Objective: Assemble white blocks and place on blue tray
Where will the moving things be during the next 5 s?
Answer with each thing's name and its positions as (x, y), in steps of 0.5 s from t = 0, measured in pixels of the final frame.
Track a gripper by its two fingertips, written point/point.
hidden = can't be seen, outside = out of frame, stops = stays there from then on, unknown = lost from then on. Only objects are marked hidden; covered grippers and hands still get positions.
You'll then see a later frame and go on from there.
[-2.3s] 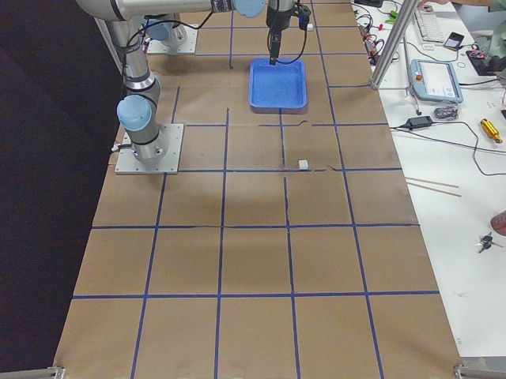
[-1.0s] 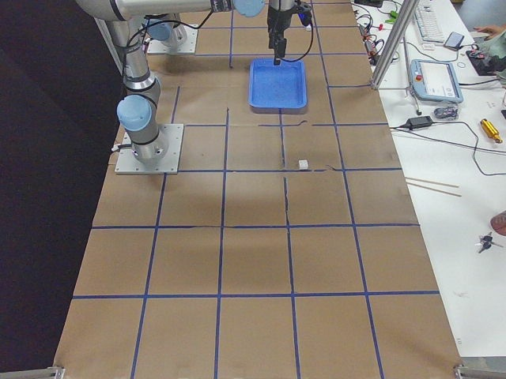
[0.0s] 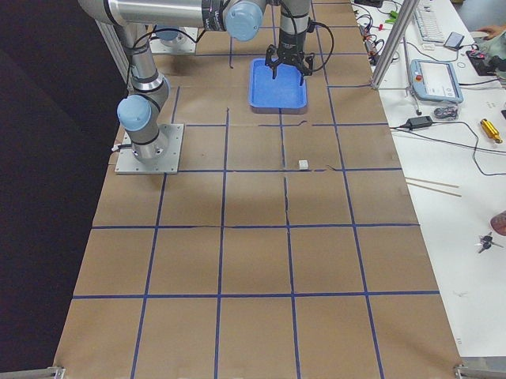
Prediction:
small white block: hidden hidden (309, 27) (309, 27) (309, 27) (309, 26) (309, 25) (308, 24) (309, 31) (301, 48) (287, 68)
left gripper (near arm): (274, 78)/(301, 84) (281, 105)/(308, 107) (289, 132)/(315, 129) (292, 147)/(317, 145) (293, 158)/(317, 157) (293, 164)/(315, 163) (296, 164)/(312, 164) (298, 165)/(309, 165) (299, 165)/(308, 165) (299, 162)/(309, 162) (300, 156)/(310, 156)
right gripper (far arm): outside outside (293, 8)/(310, 5) (295, 16)/(312, 14) (297, 22)/(313, 20) (299, 24)/(314, 23) (301, 24)/(313, 22) (304, 24)/(312, 22) (305, 31)/(313, 29) (297, 47)/(305, 46) (284, 66)/(292, 66)

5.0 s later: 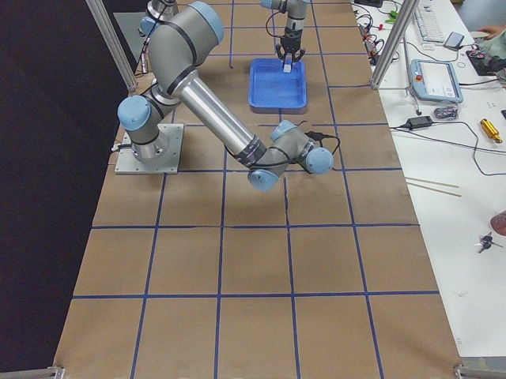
small white block: (287, 68) (282, 72) (278, 76) (273, 81) hidden hidden hidden hidden hidden hidden hidden
left gripper (near arm): (300, 156)/(310, 156) (291, 145)/(301, 145) (282, 134)/(291, 134) (273, 122)/(282, 122) (271, 109)/(280, 109) (269, 96)/(278, 96) (265, 82)/(273, 82) (264, 80)/(273, 80) (266, 83)/(274, 83) stops
right gripper (far arm): (284, 66)/(292, 66) (278, 67)/(290, 68) (272, 69)/(288, 70) (266, 70)/(285, 73) (257, 41)/(277, 43) (251, 21)/(272, 23) outside outside outside outside outside

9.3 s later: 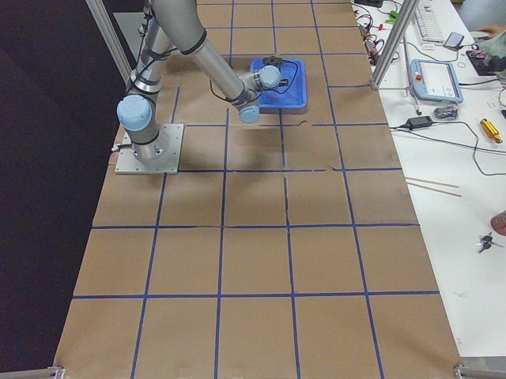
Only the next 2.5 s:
left gripper (near arm): (265, 84)/(281, 84) (267, 81)/(284, 83) (268, 77)/(288, 82) (272, 71)/(287, 78) (276, 64)/(284, 72) (281, 56)/(281, 65)

